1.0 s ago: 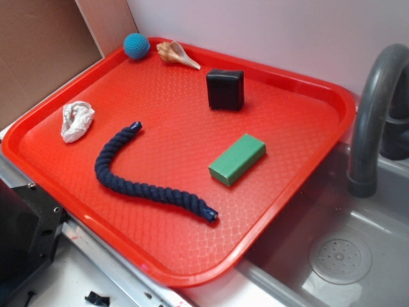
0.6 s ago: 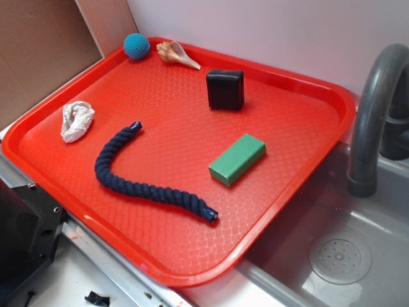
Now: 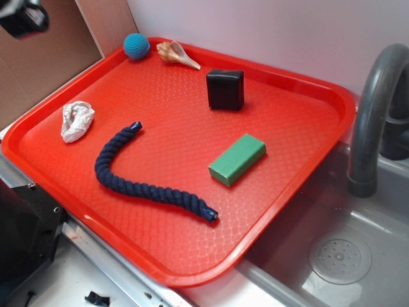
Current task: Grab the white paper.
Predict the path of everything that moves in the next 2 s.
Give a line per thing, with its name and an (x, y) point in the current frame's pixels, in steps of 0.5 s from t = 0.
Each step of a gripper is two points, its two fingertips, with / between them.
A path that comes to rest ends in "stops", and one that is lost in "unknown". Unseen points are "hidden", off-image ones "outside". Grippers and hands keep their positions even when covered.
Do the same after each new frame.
robot's right gripper: outside/(33, 23) (24, 78)/(68, 53) (56, 110)/(97, 92) (68, 126)/(107, 112) (79, 122)/(100, 115)

